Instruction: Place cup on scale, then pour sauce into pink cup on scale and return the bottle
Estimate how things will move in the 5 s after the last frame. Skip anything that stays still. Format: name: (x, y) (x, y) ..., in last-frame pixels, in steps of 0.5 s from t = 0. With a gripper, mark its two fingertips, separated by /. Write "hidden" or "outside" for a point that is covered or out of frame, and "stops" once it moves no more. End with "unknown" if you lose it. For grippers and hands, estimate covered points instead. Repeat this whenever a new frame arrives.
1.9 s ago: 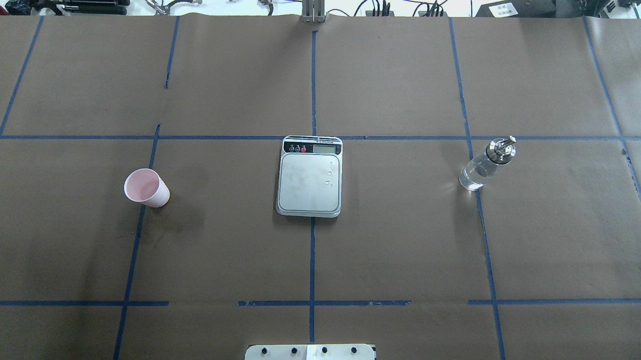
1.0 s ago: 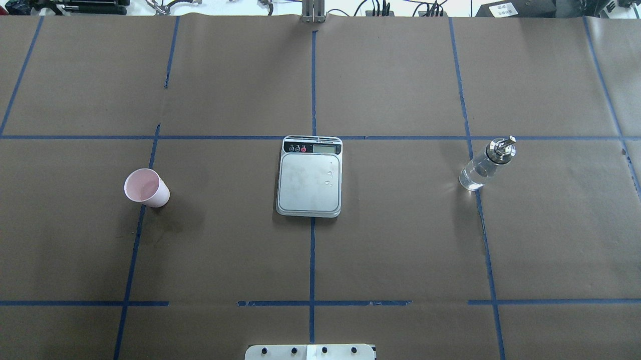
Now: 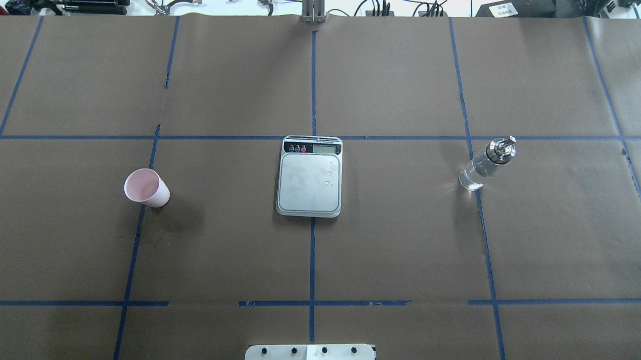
pink plastic cup: (147, 188) (147, 188) (147, 188) (147, 188) (147, 188) (147, 188) (147, 188) (147, 188) (147, 189) (153, 183) (213, 156)
robot's left gripper: outside outside/(22, 130) (45, 161)/(84, 155) (76, 177)/(115, 169) (99, 179)/(137, 173) (104, 184)/(142, 179) (114, 188)/(150, 184) (121, 189)/(152, 186) (134, 189)/(139, 189) (141, 183)/(142, 183) (195, 157)/(197, 156)

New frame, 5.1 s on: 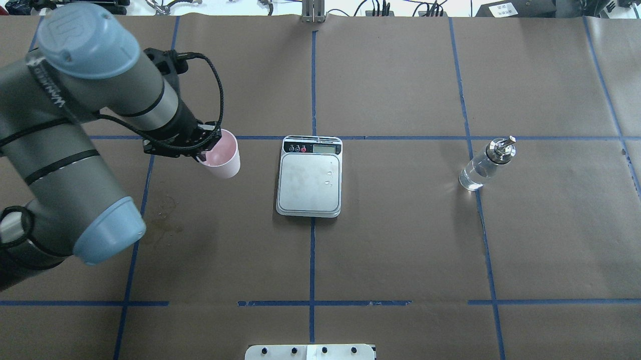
pink plastic cup: (220, 153) (276, 154) (305, 166) (309, 172) stops
robot's left gripper: (205, 154)/(206, 154) (268, 152)/(270, 152) (290, 170)/(292, 169) (294, 174)/(295, 173) (285, 175)/(307, 166) (253, 158)/(294, 146) (185, 138)/(231, 133) (127, 122)/(173, 124) (58, 103)/(103, 118) outside/(24, 110) outside
robot's right gripper: outside outside outside outside outside (587, 139)/(634, 147) (521, 152)/(568, 162) (499, 177)/(544, 185) (506, 185)/(552, 188) (490, 195)/(533, 196) (492, 196)/(531, 195)

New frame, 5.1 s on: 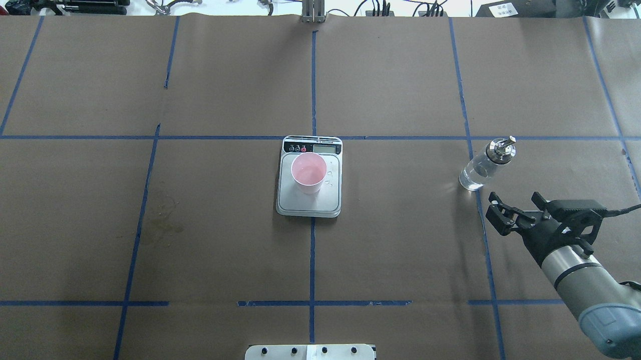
clear glass bottle with metal spout: (487, 165) (487, 165) (487, 165) (487, 165) (487, 165) (487, 165) (487, 165) (487, 163) (487, 160) (490, 139) (489, 124)
robot's right gripper: (492, 194)/(532, 194) (495, 191)/(535, 190) (486, 191)/(526, 190) (475, 192)/(515, 189) (475, 189)/(515, 185) (471, 179)/(511, 175) (471, 172)/(511, 168) (462, 165)/(501, 162) (465, 156)/(496, 153) (465, 137)/(493, 132) (466, 125)/(497, 118)

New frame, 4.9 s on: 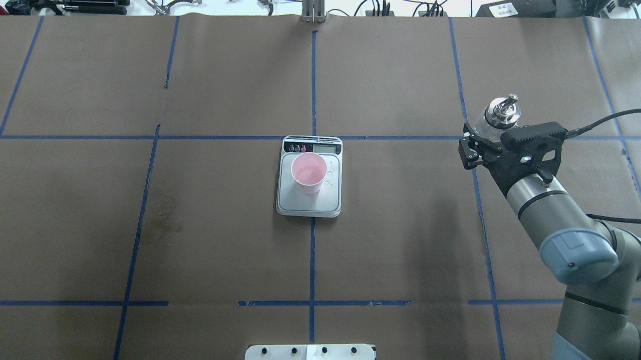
clear glass bottle with metal spout: (491, 125) (482, 117) (450, 121) (428, 128) (416, 136) (404, 137) (401, 133) (399, 130) (392, 127) (385, 124) (385, 123)
robot's right gripper: (466, 127)/(497, 120) (460, 120)/(493, 111) (437, 119)/(468, 106) (411, 129)/(439, 114) (405, 137)/(429, 120) (395, 133)/(415, 117) (395, 129)/(408, 112) (396, 128)/(404, 110) (385, 125)/(388, 107) (385, 122)/(383, 104) (385, 121)/(383, 103)

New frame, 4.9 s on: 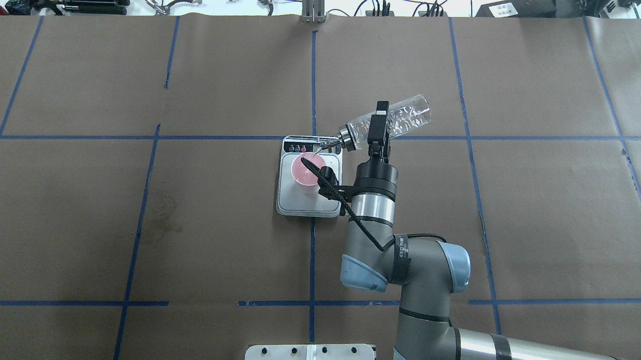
clear glass bottle with metal spout: (385, 123) (385, 123) (386, 124) (386, 125) (386, 129) (387, 135) (389, 140) (390, 144) (410, 146) (441, 136) (474, 123)
robot's right gripper: (385, 121)/(383, 103) (386, 120)/(383, 103) (387, 121)/(385, 103) (387, 123)/(385, 105) (383, 126)/(384, 109) (381, 129)/(385, 112) (381, 135)/(393, 119) (381, 137)/(403, 123) (389, 140)/(417, 129) (433, 125)/(463, 121) (454, 114)/(482, 118)

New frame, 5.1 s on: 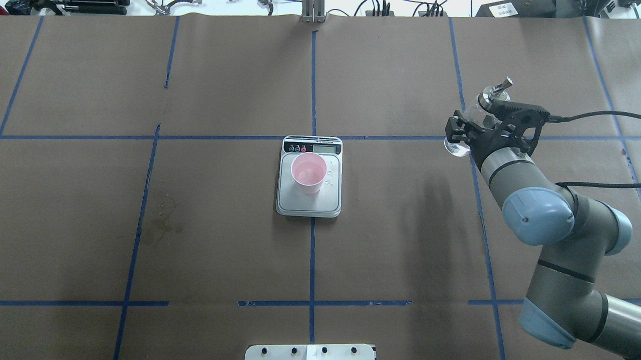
clear glass bottle with metal spout: (478, 121) (496, 130) (498, 132) (496, 141) (495, 149) (493, 157) (492, 162) (490, 163) stops
robot's right gripper: (457, 116)/(485, 119) (479, 124)/(507, 127) (477, 125)/(505, 129) (473, 134)/(501, 137) (476, 145)/(504, 148) (475, 149)/(502, 152) (475, 155)/(502, 157) (473, 156)/(500, 158) stops

